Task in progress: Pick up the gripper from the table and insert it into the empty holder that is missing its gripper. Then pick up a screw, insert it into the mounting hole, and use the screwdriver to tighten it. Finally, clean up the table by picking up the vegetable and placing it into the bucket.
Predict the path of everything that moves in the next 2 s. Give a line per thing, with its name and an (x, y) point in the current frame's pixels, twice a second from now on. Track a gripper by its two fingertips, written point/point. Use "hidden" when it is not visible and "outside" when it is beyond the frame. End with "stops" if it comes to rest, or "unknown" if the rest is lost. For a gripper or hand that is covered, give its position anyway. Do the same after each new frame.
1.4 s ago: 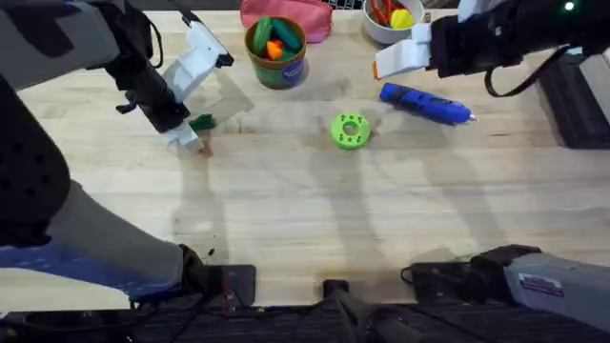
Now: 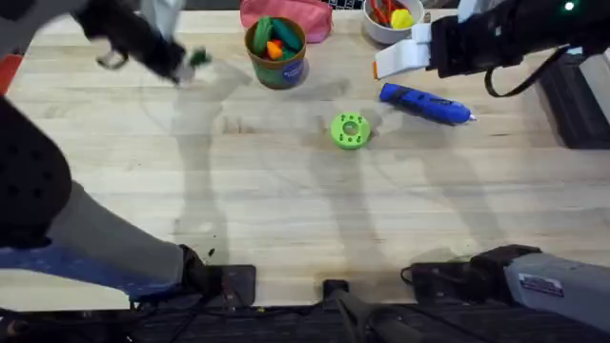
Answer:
small dark green toy vegetable: (197, 60) (242, 24) (263, 20) (278, 25) (293, 29)
left gripper: (190, 78)/(191, 63) (246, 32)/(249, 22) (261, 26)/(266, 14) (267, 29)/(272, 16) (272, 33)/(278, 17)

